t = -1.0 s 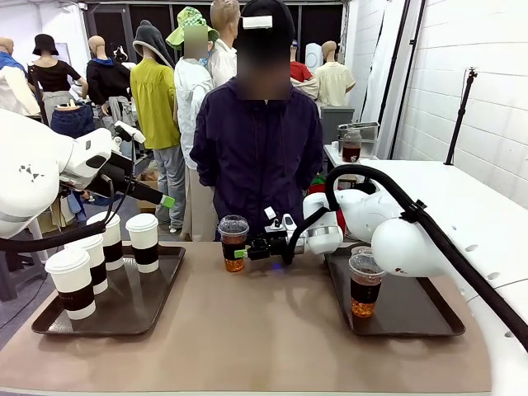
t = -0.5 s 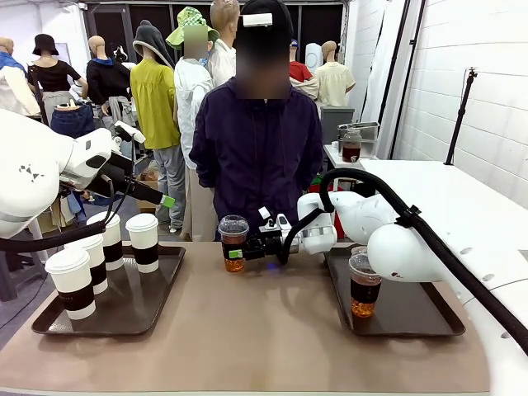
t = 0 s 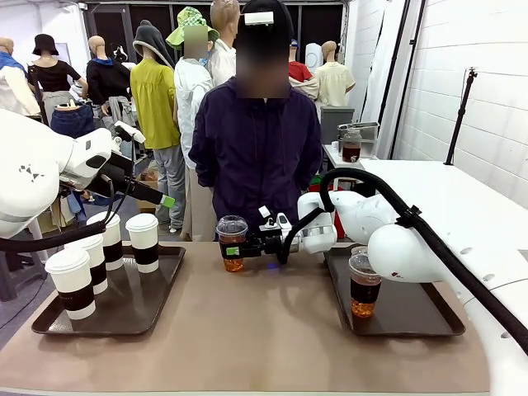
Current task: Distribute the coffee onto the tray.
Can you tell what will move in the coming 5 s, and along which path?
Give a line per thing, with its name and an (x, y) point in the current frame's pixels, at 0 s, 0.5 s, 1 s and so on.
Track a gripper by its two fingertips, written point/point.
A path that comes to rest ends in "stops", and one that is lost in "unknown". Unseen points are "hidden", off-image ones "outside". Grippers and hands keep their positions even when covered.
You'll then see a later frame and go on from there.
clear lidded cup of iced coffee: (233, 243) (235, 235) (265, 211) (309, 204) (327, 216) (340, 227) (346, 236) (351, 244) (353, 247) stops
robot's right gripper: (226, 246)/(227, 252) (229, 237)/(230, 243) (255, 216)/(258, 221) (298, 208)/(302, 213) (323, 219)/(327, 227) (332, 230)/(336, 238) (335, 240)/(339, 247) (342, 247)/(346, 255) (343, 251)/(347, 258) (344, 250)/(349, 259) (353, 250)/(359, 260)

